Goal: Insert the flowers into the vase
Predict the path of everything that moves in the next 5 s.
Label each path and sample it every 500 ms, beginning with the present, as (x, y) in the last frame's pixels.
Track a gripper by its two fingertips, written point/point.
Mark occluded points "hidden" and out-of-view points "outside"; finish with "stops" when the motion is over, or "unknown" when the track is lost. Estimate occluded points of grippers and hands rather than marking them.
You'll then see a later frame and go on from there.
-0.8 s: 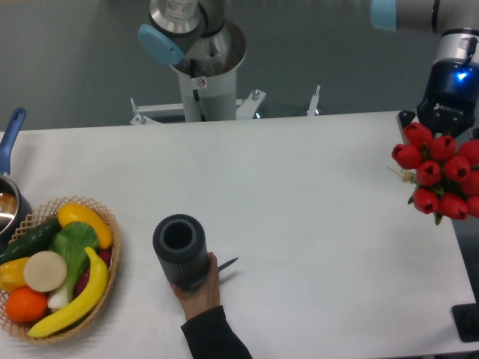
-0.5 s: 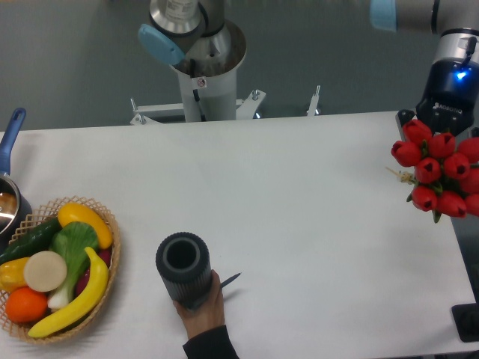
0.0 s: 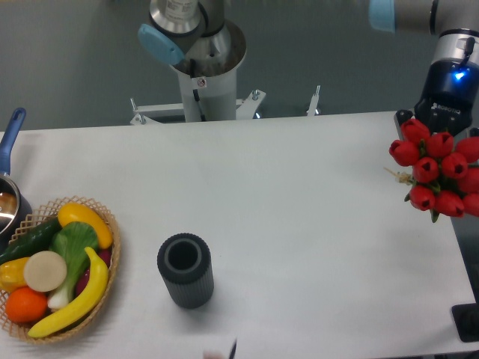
red tulip bouquet: (438, 171) (417, 182) (346, 183) (273, 165) (219, 157) (187, 161) (174, 172) (179, 186) (183, 201) (189, 216) (191, 225)
gripper: (431, 182)/(414, 178) (409, 198)/(392, 192) (338, 213)/(323, 204) (269, 204)/(256, 193) (202, 192)/(191, 180) (176, 201)/(166, 188) (174, 211)/(165, 198) (179, 221)/(170, 207) (181, 229)/(172, 216) (186, 243)/(178, 230) (189, 250)/(180, 237)

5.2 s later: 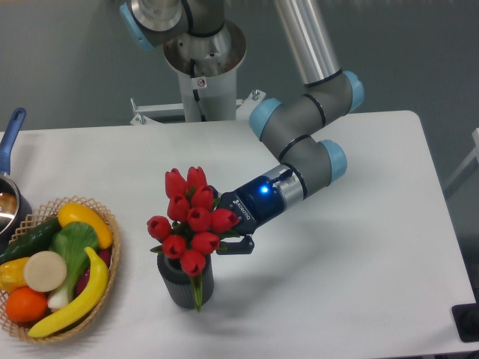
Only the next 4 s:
red tulip bouquet: (192, 229) (192, 232) (193, 236) (188, 242) (186, 249) (182, 254) stops
gripper: (189, 253)/(181, 240) (189, 253)/(180, 240) (190, 257)/(181, 244) (193, 261)/(183, 245) (200, 266)/(180, 237) (209, 270)/(182, 232) (266, 245)/(230, 211) (381, 220)/(333, 199) (463, 156)/(411, 148)

